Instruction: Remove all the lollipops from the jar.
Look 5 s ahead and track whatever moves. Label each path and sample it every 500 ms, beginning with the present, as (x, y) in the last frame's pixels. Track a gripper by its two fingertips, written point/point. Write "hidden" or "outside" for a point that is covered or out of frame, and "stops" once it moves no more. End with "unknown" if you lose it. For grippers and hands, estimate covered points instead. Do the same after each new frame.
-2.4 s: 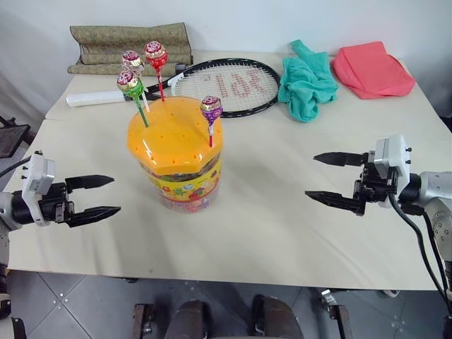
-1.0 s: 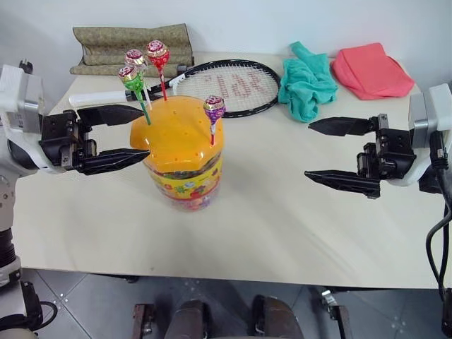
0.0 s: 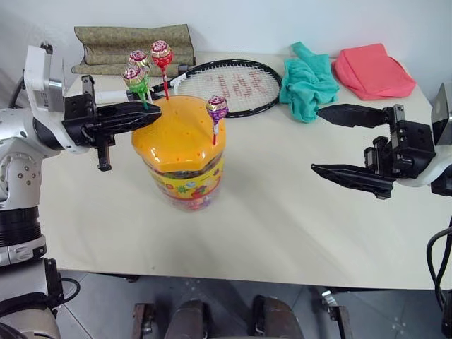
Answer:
green lollipop: (138, 88) (114, 18) (17, 13) (23, 139) (56, 175) (64, 181) (67, 178) stops
pink and white lollipop: (142, 73) (138, 76) (142, 73) (144, 73) (139, 72) (141, 70) (145, 69) (140, 53) (131, 27) (94, 75) (93, 152)
red lollipop: (163, 64) (160, 65) (162, 64) (163, 63) (159, 62) (161, 61) (165, 60) (166, 59) (167, 58) stops
left gripper: (160, 108)/(162, 113) (143, 29)/(145, 39) (21, 0)/(23, 8) (35, 153)/(37, 155) (66, 177)/(67, 179) (61, 124)/(87, 136) (116, 81)/(133, 111) (140, 65)/(149, 89) (142, 44)/(146, 52) (101, 89)/(103, 92) (93, 160)/(95, 163)
right gripper: (316, 112)/(311, 167) (314, 108)/(312, 160) (305, 105)/(309, 155) (299, 117)/(307, 165) (300, 119)/(305, 166) (304, 115)/(306, 162) (314, 114)/(311, 163) (322, 115)/(316, 163) (327, 113)/(319, 161) (325, 108)/(317, 156) (318, 107)/(311, 155)

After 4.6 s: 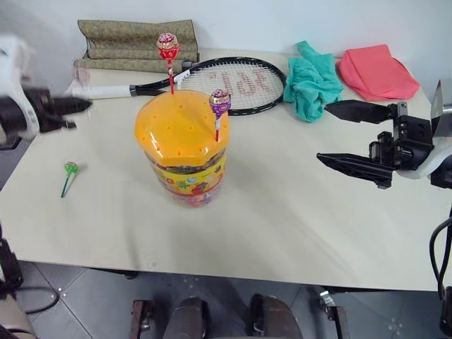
green lollipop: (69, 176) (69, 176) (69, 176) (69, 176) (68, 177) hidden (66, 177) (63, 179) stops
pink and white lollipop: (85, 89) (95, 167) (107, 177) (102, 173) (101, 174) (103, 174) (100, 174) (97, 176) stops
red lollipop: (169, 57) (169, 57) (169, 57) (169, 57) (167, 57) (167, 52) (134, 16) (55, 69) (31, 145) (32, 167) (33, 168)
purple lollipop: (220, 110) (220, 109) (220, 109) (220, 109) (218, 110) (220, 107) (203, 111) (199, 112) stops
left gripper: (90, 101)/(93, 104) (94, 174)/(96, 177) (94, 168)/(100, 173) (110, 87)/(134, 108) (174, 42)/(192, 81) (192, 66)/(193, 73) (153, 19)/(155, 24) (69, 76)/(71, 80) (38, 146)/(40, 149) (30, 153)/(46, 160) (28, 141)/(61, 159)
right gripper: (324, 107)/(316, 155) (316, 107)/(309, 155) (316, 109)/(310, 157) (319, 107)/(311, 155) (330, 105)/(318, 155) (343, 105)/(326, 154) (343, 99)/(327, 150) (327, 97)/(317, 146) (319, 97)/(310, 145) (318, 95)/(309, 144) (294, 97)/(287, 146)

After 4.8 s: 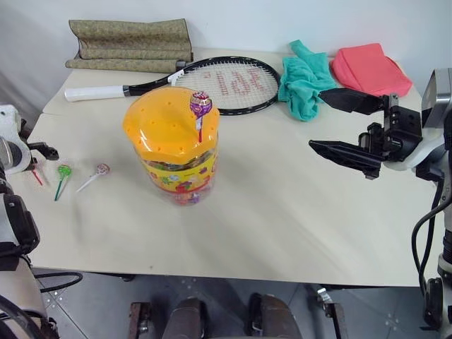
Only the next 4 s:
green lollipop: (62, 179) (58, 182) (54, 184) (51, 185) (49, 187) (49, 188) (52, 187) (57, 184) (62, 182)
pink and white lollipop: (96, 176) (93, 177) (89, 179) (86, 181) (84, 182) (84, 182) (86, 182) (91, 180) (95, 177)
red lollipop: (33, 168) hidden hidden (20, 180) (20, 181) (20, 181) (23, 179) (27, 176) (32, 172)
purple lollipop: (201, 112) (196, 113) (192, 114) (186, 119) (185, 85) (256, 103) (331, 156) (326, 150) (326, 150)
left gripper: (18, 143)/(56, 155) (44, 138)/(67, 164) (71, 133)/(78, 173) (68, 150)/(69, 201) (70, 158)/(68, 214) (67, 159)/(65, 213) (60, 164)/(61, 213) (73, 173)/(78, 214) (71, 177)/(88, 203)
right gripper: (318, 95)/(309, 143) (259, 102)/(255, 152) (201, 109)/(201, 161) (175, 119)/(176, 150) (164, 90)/(167, 101) (240, 106)/(241, 112) (323, 159)/(320, 165) (312, 159)/(305, 180) (291, 177)/(284, 208)

